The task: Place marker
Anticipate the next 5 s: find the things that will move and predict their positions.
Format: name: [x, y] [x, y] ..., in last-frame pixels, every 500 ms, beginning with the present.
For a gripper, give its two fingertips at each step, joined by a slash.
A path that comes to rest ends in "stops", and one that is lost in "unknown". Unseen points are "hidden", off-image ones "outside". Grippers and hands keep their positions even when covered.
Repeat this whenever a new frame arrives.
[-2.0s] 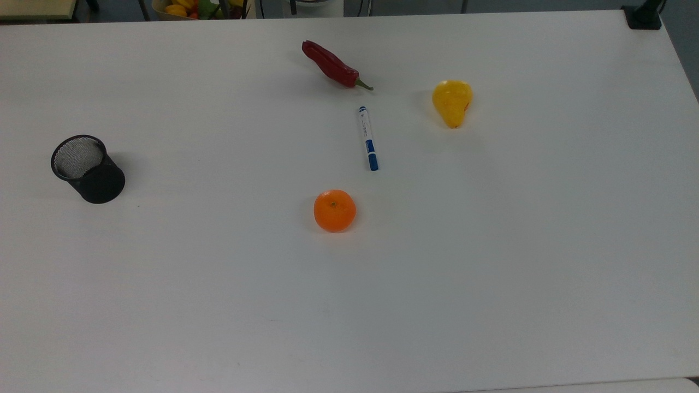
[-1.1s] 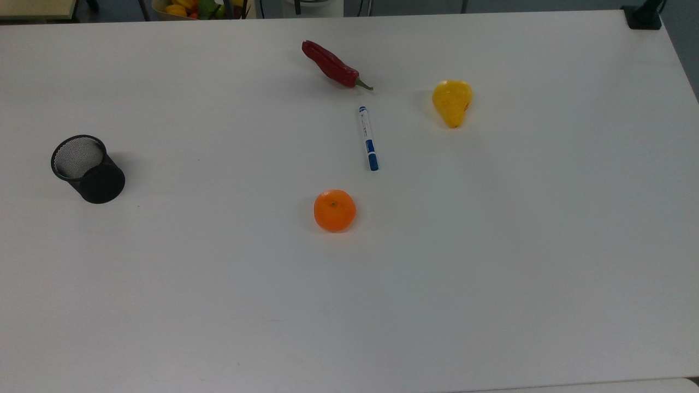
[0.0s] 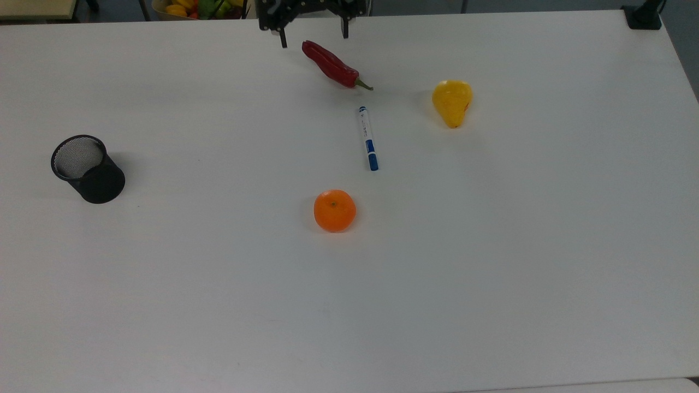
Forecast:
white marker with blue cap: [368, 139] [368, 139] [368, 139] [368, 139] [368, 139] [368, 139] [368, 139] [365, 140] [361, 135] [348, 116] [323, 83]
gripper: [286, 45]/[342, 37] [320, 89]/[373, 85] [341, 115]/[390, 111] [348, 131]/[394, 129] [350, 140]/[388, 139] [353, 143]/[381, 142] [355, 145]/[378, 145] [363, 146]/[370, 146] [363, 146]/[370, 146] [348, 126]/[357, 126] [319, 84]/[329, 85]

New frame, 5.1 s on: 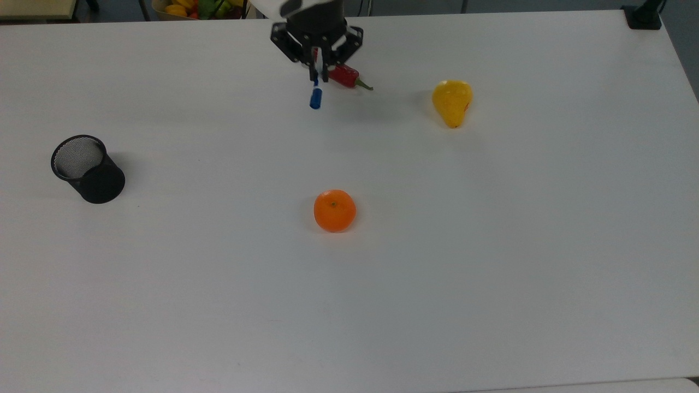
white marker with blue cap: [318, 75] [280, 46] [228, 33] [148, 47] [78, 79] [38, 110] [24, 131] [38, 146] [58, 154] [66, 156] [83, 166]
gripper: [314, 78]/[324, 79] [277, 45]/[287, 46] [223, 33]/[234, 33] [135, 48]/[145, 49] [73, 80]/[82, 83] [31, 109]/[39, 114] [18, 130]/[26, 134] [36, 146]/[44, 151] [56, 155]/[64, 160] [61, 155]/[70, 160] [46, 140]/[87, 163]

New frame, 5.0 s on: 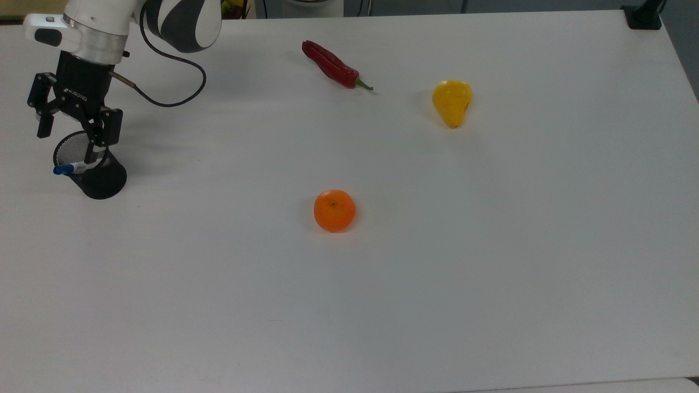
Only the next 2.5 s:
gripper: [46, 140]/[87, 163] [43, 96]/[87, 118] outside/[110, 3] outside outside [223, 1]/[285, 2]

